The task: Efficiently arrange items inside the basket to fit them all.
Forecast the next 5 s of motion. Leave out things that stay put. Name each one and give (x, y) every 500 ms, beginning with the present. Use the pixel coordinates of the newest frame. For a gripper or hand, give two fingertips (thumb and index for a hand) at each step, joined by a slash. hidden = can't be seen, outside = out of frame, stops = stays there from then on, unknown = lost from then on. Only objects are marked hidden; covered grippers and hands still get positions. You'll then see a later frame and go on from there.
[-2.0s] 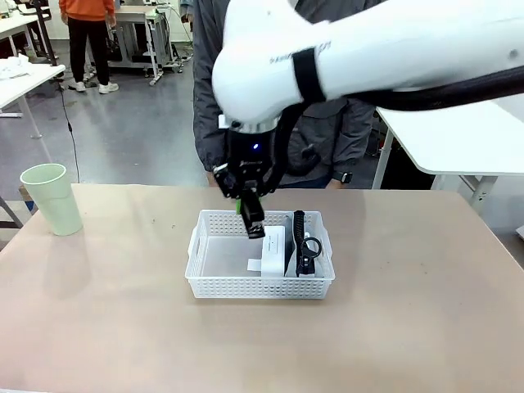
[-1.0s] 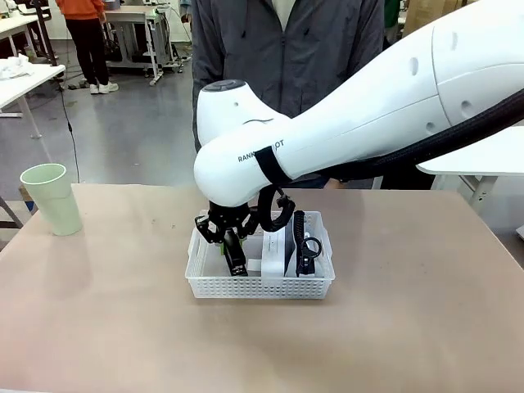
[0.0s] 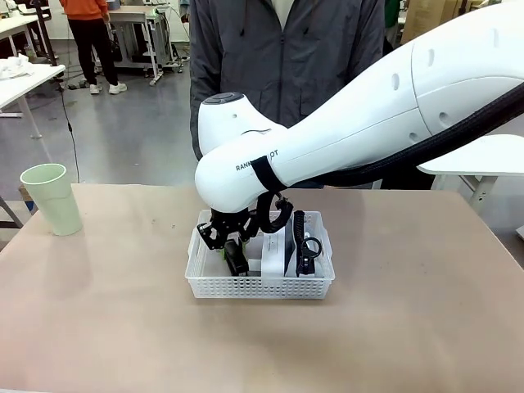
black stapler: (236, 258) (236, 258) (236, 258) (236, 258) (236, 258) (250, 258) (256, 258) stops
hand on the left: outside outside (224, 192)/(218, 201) (232, 178)/(233, 187) (228, 232)/(226, 249) (236, 233)/(238, 252) (228, 184)/(229, 196) (210, 190)/(205, 202) (196, 192)/(192, 203) (200, 192)/(195, 202) (205, 190)/(200, 201)
hand on the right: (320, 195)/(325, 205) (319, 195)/(324, 205) (318, 195)/(323, 205) (282, 175)/(278, 192) (221, 216)/(223, 249) (229, 210)/(236, 248) (266, 176)/(259, 194) (304, 191)/(309, 203) (299, 192)/(305, 204) (306, 196)/(311, 205) (308, 196)/(313, 205)
robot's right gripper: (249, 247)/(213, 256) (248, 244)/(214, 253) (276, 230)/(235, 227) (357, 235)/(328, 217) (443, 244)/(437, 212) (449, 266)/(449, 238) (451, 255)/(452, 225) stops

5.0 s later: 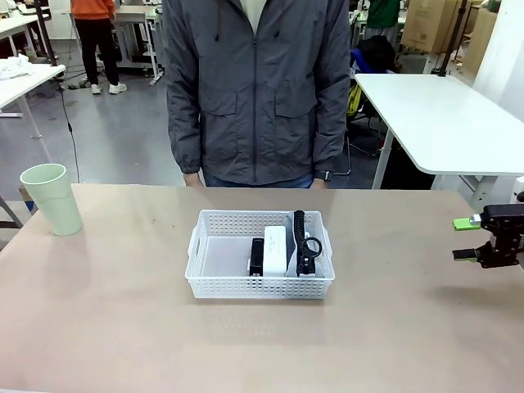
hand on the left: (205, 190)/(200, 201) (232, 189)/(227, 201) (242, 190)/(236, 201) (228, 190)/(222, 201) stops
hand on the right: (308, 196)/(313, 205) (327, 196)/(332, 205) (337, 197)/(342, 207) (323, 196)/(328, 205) stops
robot's left gripper: outside outside outside outside outside outside outside (7, 228)/(14, 211) (30, 235)/(40, 217) (35, 234)/(47, 216) (49, 222)/(54, 204)

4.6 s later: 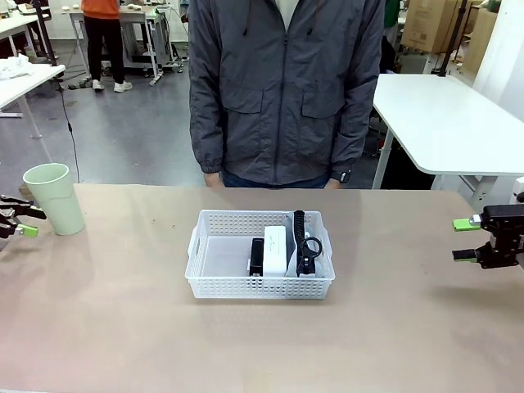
light green plastic cup: (56, 198) (57, 199) (58, 199) (62, 201) (63, 202) (59, 201) (50, 188) (40, 175) (38, 176) (52, 179) (114, 179)
robot's left gripper: (37, 232)/(47, 214) (52, 223)/(58, 205) (66, 223)/(73, 204) (69, 215)/(77, 195) (67, 209)/(76, 189) (65, 207)/(74, 189) (51, 173)/(53, 170) (44, 171)/(48, 163) (45, 181)/(53, 165) (54, 182)/(63, 169) (135, 169)/(129, 173)

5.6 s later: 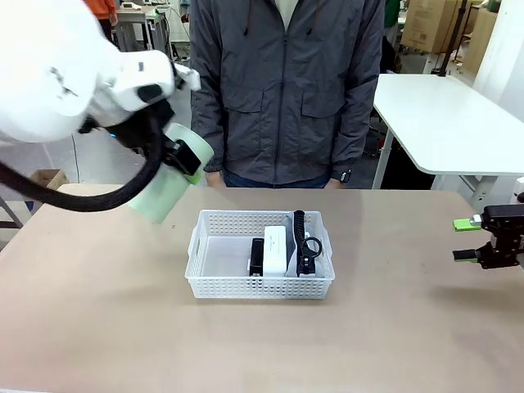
light green plastic cup: (170, 173) (192, 185) (208, 196) (215, 216) (225, 229) (227, 239) (228, 245) (230, 247) (229, 247) (226, 247) (223, 246)
robot's left gripper: (196, 180)/(168, 166) (235, 203)/(208, 194) (231, 202)/(204, 193) (241, 215)/(208, 212) (252, 212)/(217, 219) (249, 232)/(214, 237) (249, 245)/(215, 246) (250, 244)/(216, 245) (251, 241)/(213, 242) (252, 233)/(214, 235) (212, 212)/(176, 223)

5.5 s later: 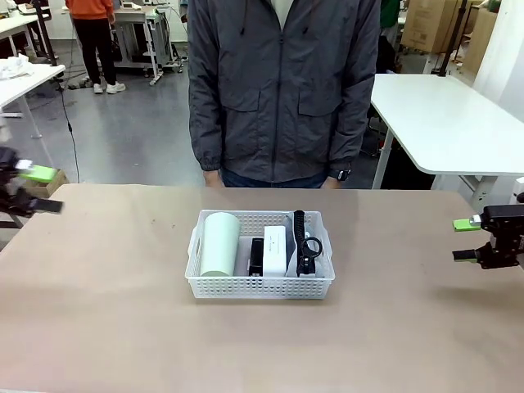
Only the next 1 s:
robot's left gripper: (53, 178)/(62, 206) (54, 201)/(72, 223) (48, 200)/(67, 222)

